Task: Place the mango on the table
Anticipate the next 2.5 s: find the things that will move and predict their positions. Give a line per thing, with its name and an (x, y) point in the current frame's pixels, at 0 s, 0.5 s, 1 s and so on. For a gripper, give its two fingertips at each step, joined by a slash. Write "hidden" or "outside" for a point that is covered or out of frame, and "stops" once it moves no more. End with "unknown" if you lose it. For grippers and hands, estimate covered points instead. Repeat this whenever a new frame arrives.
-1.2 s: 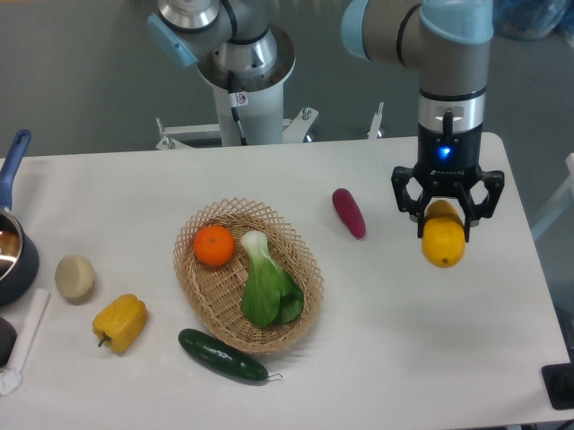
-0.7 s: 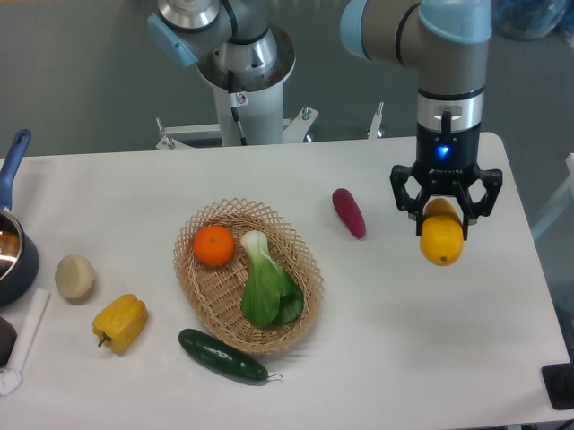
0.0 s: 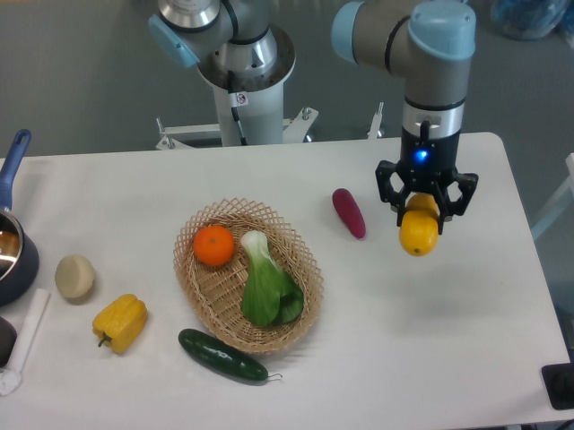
yellow mango: (419, 225) (424, 235) (463, 251) (461, 258) (460, 265) (459, 266)
gripper: (432, 229)/(407, 225) (433, 238)/(411, 232) (476, 251)/(454, 247) (479, 261)/(456, 256) (483, 264)/(447, 255) (526, 250)/(470, 241)

